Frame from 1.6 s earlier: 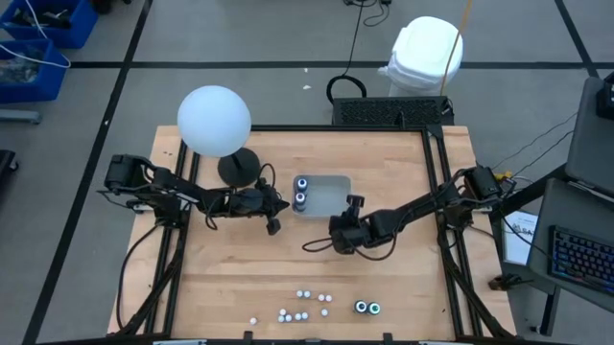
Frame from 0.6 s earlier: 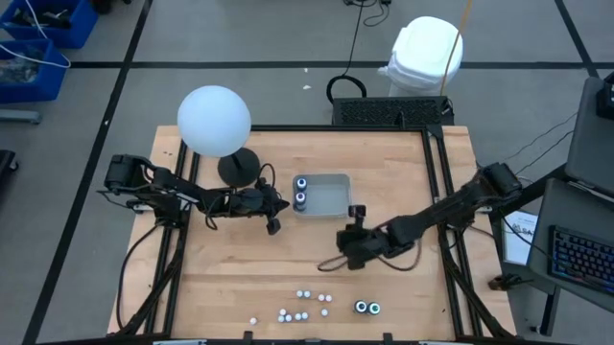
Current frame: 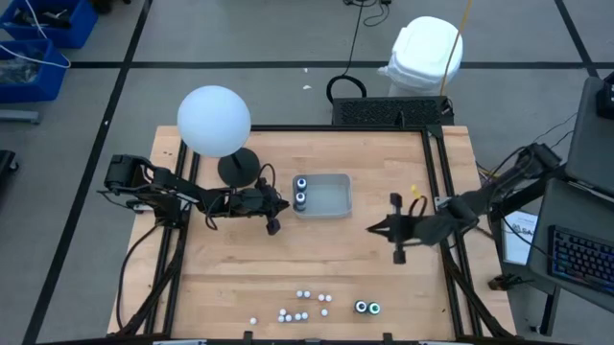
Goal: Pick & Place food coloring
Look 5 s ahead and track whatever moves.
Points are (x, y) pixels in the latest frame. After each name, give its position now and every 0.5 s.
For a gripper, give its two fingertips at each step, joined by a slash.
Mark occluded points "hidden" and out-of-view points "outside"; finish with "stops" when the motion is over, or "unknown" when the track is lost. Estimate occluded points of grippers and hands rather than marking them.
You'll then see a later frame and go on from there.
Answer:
robot's left gripper: (290, 203)/(290, 205) (290, 203)/(290, 205) (290, 203)/(291, 205) (290, 203)/(291, 205) (290, 203)/(290, 205) (291, 207)/(292, 210) (301, 214)/(301, 216) (341, 254)/(341, 255) (365, 268)/(366, 273) (366, 287)/(364, 306) (365, 296)/(363, 315)
robot's right gripper: (367, 228)/(367, 228) (375, 228)/(375, 228) (384, 225)/(384, 225) (389, 216)/(389, 216) (387, 214)/(387, 214) (386, 215)/(386, 215) (387, 214)/(387, 214) (387, 211)/(387, 211) (386, 201)/(386, 201) stops

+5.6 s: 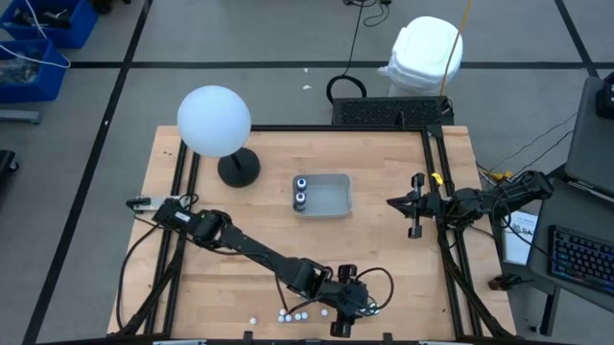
dark food coloring bottle with white cap: hidden hidden hidden hidden hidden hidden (360, 307) (359, 305) (353, 296) (347, 287) (337, 278)
robot's left gripper: (364, 299)/(362, 318) (366, 300)/(364, 318) (366, 299)/(363, 317) (366, 298)/(364, 316) (366, 300)/(363, 319) (367, 299)/(364, 317) (367, 297)/(365, 315) (367, 298)/(364, 314) (363, 302)/(361, 311) (352, 283)/(351, 293) (339, 268)/(339, 278)

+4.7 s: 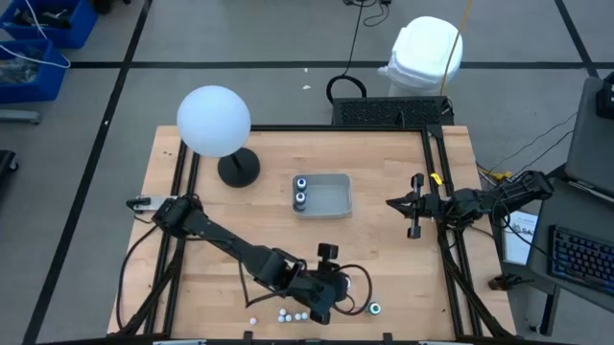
dark food coloring bottle with white cap: (344, 284) (333, 274) (321, 264) (315, 249) (325, 221) (312, 225) (312, 216) (313, 212) (315, 208) (317, 198) (319, 189)
robot's left gripper: (349, 277)/(348, 287) (330, 260)/(330, 271) (305, 258)/(307, 268) (325, 239)/(324, 250) (329, 211)/(328, 221) (309, 213)/(310, 222) (309, 210)/(312, 218) (311, 204)/(314, 212) (311, 199)/(314, 206) (316, 186)/(319, 194) (321, 182)/(322, 190)

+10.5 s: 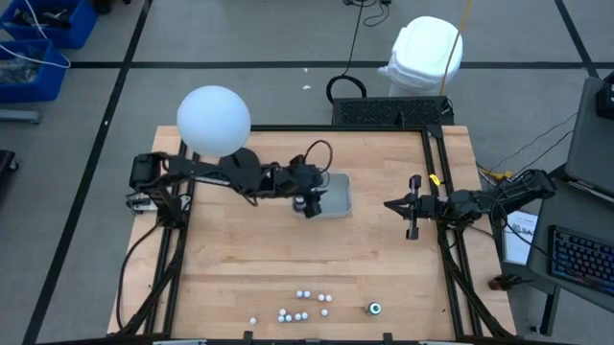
robot's left gripper: (323, 178)/(327, 190) (316, 181)/(316, 193) (317, 177)/(317, 189) (315, 181)/(315, 192) (313, 181)/(313, 193) (312, 178)/(312, 190) stops

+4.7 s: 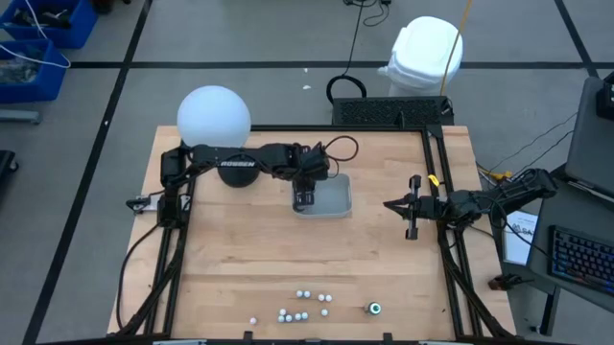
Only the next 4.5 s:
robot's left gripper: (312, 177)/(312, 184) (313, 175)/(314, 187) (312, 167)/(313, 182) (292, 193)/(292, 194) (267, 189)/(267, 190) (249, 200)/(249, 200) (249, 210)/(249, 210) (250, 214)/(250, 215) (250, 215)/(250, 216) (252, 210)/(252, 212)

